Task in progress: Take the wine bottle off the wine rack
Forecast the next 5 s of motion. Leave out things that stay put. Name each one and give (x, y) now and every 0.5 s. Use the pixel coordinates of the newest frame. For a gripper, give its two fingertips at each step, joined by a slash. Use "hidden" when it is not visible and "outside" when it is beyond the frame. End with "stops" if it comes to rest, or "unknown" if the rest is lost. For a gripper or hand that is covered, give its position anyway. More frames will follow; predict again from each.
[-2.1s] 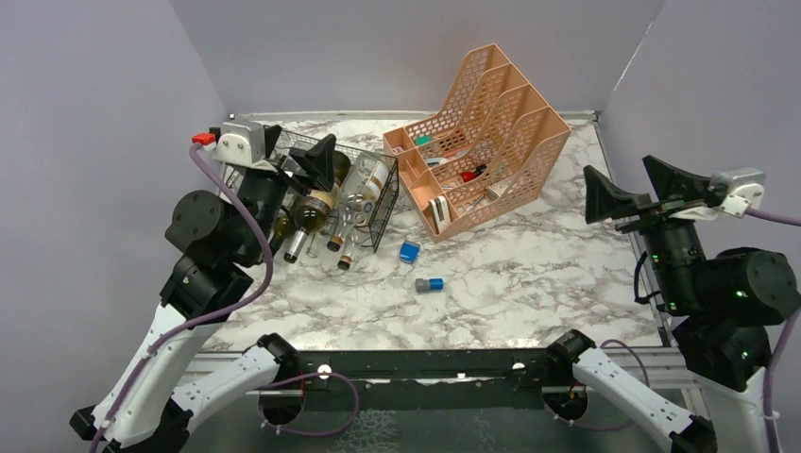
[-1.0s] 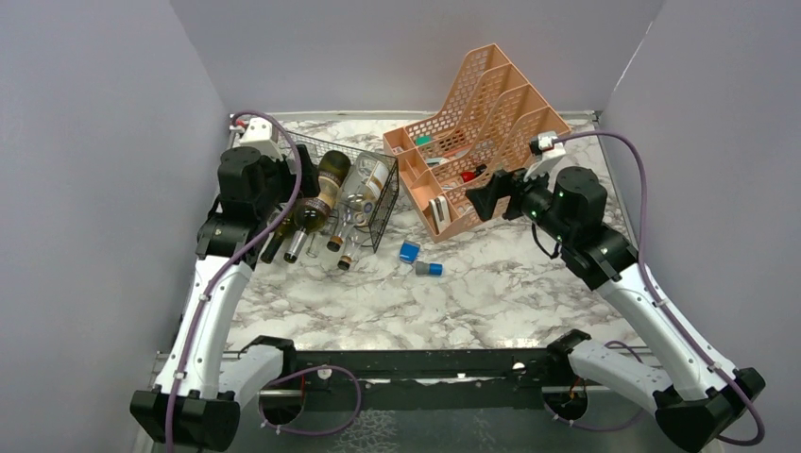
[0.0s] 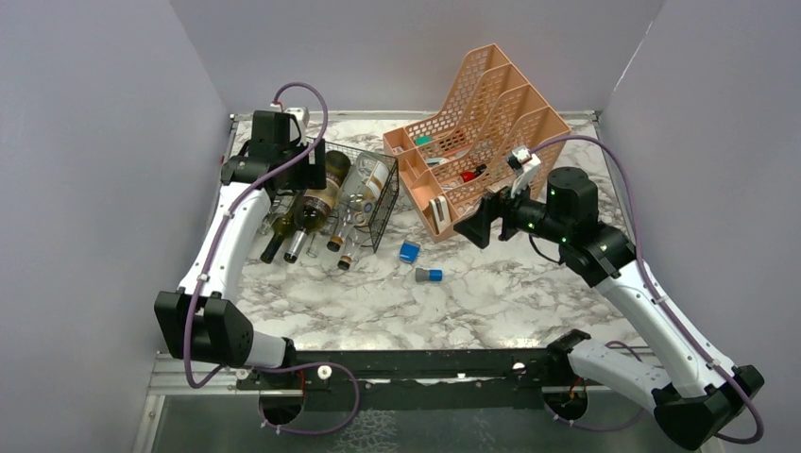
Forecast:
dark green labelled wine bottle: (319, 198) (319, 198) (320, 198) (320, 198) (321, 196) (320, 194) (318, 192) (315, 189) (309, 151) (359, 158) (416, 197)
robot's left gripper: (290, 179)/(323, 179) (285, 223)/(320, 221) (288, 236)/(319, 233) (296, 239)/(323, 236) (300, 241)/(321, 238) (307, 238)/(320, 237) (307, 235)/(318, 233) (306, 227)/(318, 225) (304, 196)/(316, 194) (345, 193)/(354, 191) (394, 230)/(403, 230)
robot's right gripper: (456, 225)/(482, 208) (456, 229)/(482, 210) (456, 229)/(482, 210) (456, 229)/(482, 211) (455, 230)/(481, 212) (452, 227)/(477, 211) (450, 226)/(476, 212) (450, 226)/(476, 212) (449, 226)/(476, 213) (467, 217)/(500, 204) (478, 236)/(510, 210)

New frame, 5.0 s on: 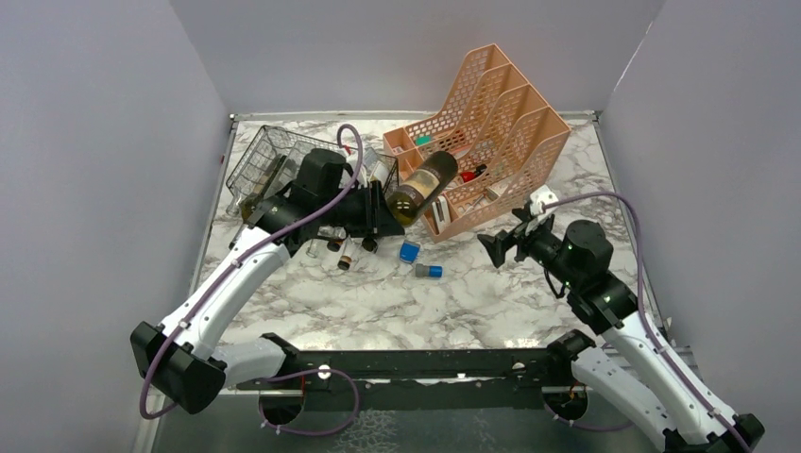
dark green labelled wine bottle: (416, 195) (420, 222) (419, 235) (421, 237) (422, 237) (433, 240) (460, 244) (494, 231) (527, 219) (553, 203) (551, 195)
small blue and grey cylinder: (428, 270) (428, 270) (428, 270) hidden (431, 272) hidden hidden hidden (437, 327) (446, 343) (462, 363)
robot's left gripper: (394, 229)/(403, 228) (398, 256)/(408, 256) (394, 268)/(404, 267) (394, 271)/(404, 271) (394, 271)/(404, 271) (388, 269)/(412, 268) (367, 206)/(402, 211) (336, 188)/(375, 194) (337, 189)/(376, 197) (337, 201)/(375, 210) (338, 200)/(377, 210)
robot's right gripper: (479, 234)/(511, 210) (449, 257)/(459, 212) (422, 272)/(410, 231) (414, 267)/(401, 228) (412, 263)/(400, 229) (413, 268)/(404, 236) (424, 272)/(429, 239) (461, 231)/(484, 209) (512, 216)/(542, 209) (538, 195)/(568, 196) (537, 189)/(566, 189)

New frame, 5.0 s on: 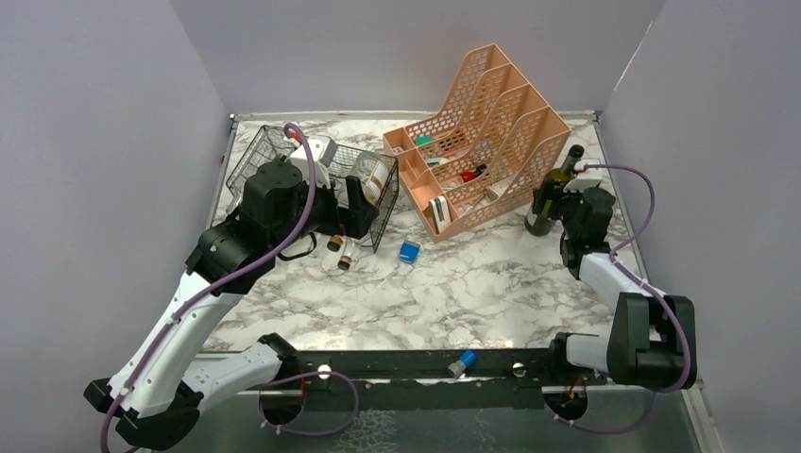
robot's left gripper: (338, 200)/(377, 210) (338, 201)/(377, 210) (341, 201)/(379, 210) (341, 200)/(380, 209) (329, 198)/(370, 203) (269, 178)/(311, 173) (274, 173)/(311, 181) (271, 175)/(303, 186) (276, 176)/(303, 184) (275, 169)/(299, 174) (272, 154)/(299, 156)
robot's right gripper: (537, 189)/(566, 189) (535, 184)/(571, 185) (541, 185)/(579, 187) (559, 170)/(597, 180) (480, 207)/(500, 185) (467, 223)/(481, 202) (450, 245)/(459, 217) (445, 251)/(454, 222) (443, 251)/(453, 222) (442, 250)/(453, 224) (441, 244)/(455, 219)

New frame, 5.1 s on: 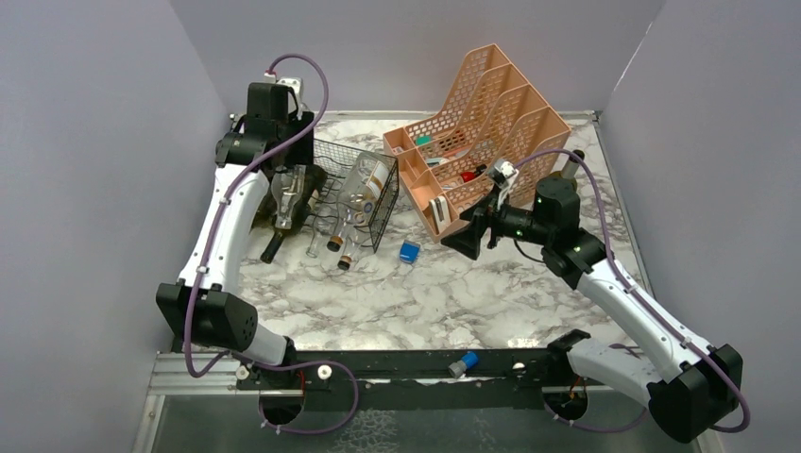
clear glass bottle: (292, 173) (364, 175) (398, 179) (410, 181) (408, 183) (409, 186) (409, 189) (436, 205) (471, 210) (505, 210) (517, 206)
robot's left gripper: (279, 151)/(306, 152) (356, 160)/(374, 157) (413, 191)/(422, 182) (419, 174)/(421, 158) (416, 181)/(416, 162) (414, 184)/(415, 164) (414, 192)/(415, 161) (407, 197)/(415, 170) (380, 173)/(402, 159) (359, 176)/(388, 170) (356, 180)/(386, 175)
robot's right gripper: (442, 239)/(459, 216) (454, 220)/(479, 196) (445, 229)/(460, 185) (421, 220)/(425, 182) (401, 198)/(403, 175) (387, 205)/(385, 189) (392, 210)/(390, 187) (419, 218)/(424, 189) (460, 209)/(479, 192) (491, 201)/(514, 195) (502, 187)/(525, 184)

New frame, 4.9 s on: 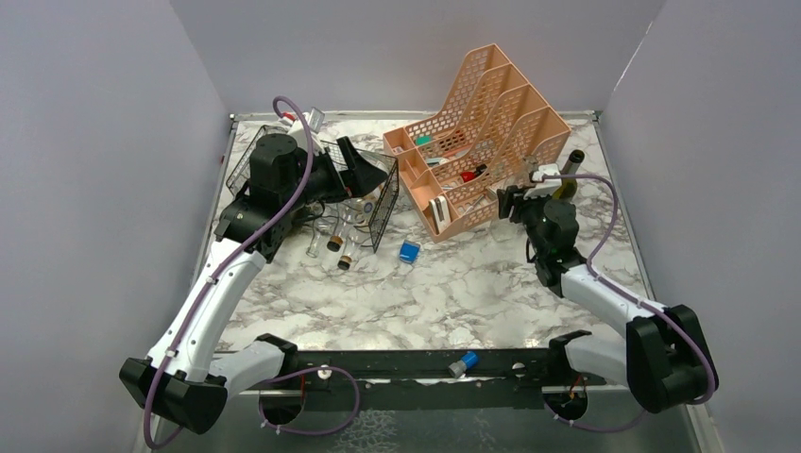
robot's left gripper: (356, 179)/(386, 174) (358, 184)/(387, 179) (360, 188)/(388, 184) (355, 196)/(383, 194) (341, 184)/(375, 184) (291, 167)/(331, 170) (260, 155)/(292, 172) (255, 152)/(281, 171) (244, 157)/(270, 176) (241, 161)/(266, 178) (244, 164)/(266, 179)
robot's right gripper: (501, 188)/(524, 185) (502, 190)/(525, 187) (502, 193)/(525, 189) (499, 191)/(536, 185) (503, 210)/(540, 206) (503, 224)/(533, 219) (482, 247)/(508, 233) (474, 258)/(498, 238) stops

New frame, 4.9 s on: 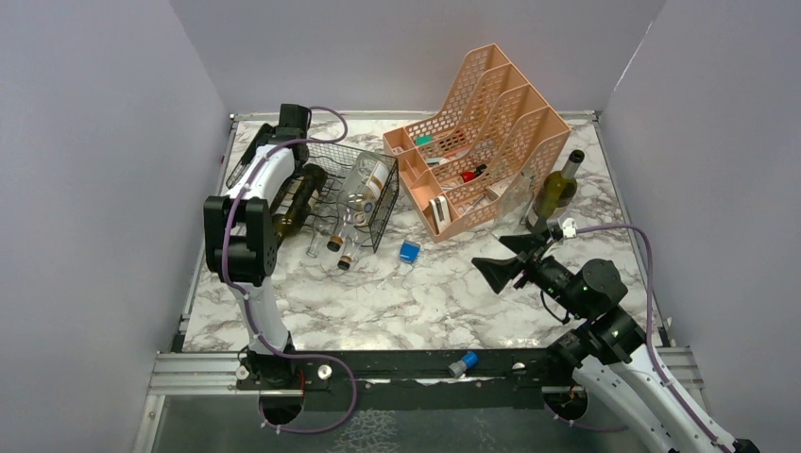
clear glass bottle: (257, 176) (257, 176) (261, 174) (270, 170) (284, 161) (298, 152) (329, 137) (360, 148) (371, 163) (374, 167) (377, 171)
robot's left gripper: (243, 164)/(266, 180) (247, 164)/(269, 178) (244, 155)/(268, 166) (255, 158)/(279, 166) (267, 153)/(292, 157) (283, 152)/(307, 155) (319, 132)/(341, 133) (354, 146)/(367, 142) (368, 166)/(373, 156) (372, 168)/(375, 154) (375, 172)/(377, 157)
robot's right gripper: (474, 257)/(499, 237) (474, 257)/(499, 237) (474, 257)/(499, 237) (474, 258)/(500, 237) (477, 256)/(503, 236) (468, 253)/(493, 231) (446, 226)/(468, 195) (414, 198)/(426, 150) (390, 203)/(391, 172) (369, 196)/(372, 175) (364, 189)/(372, 169)

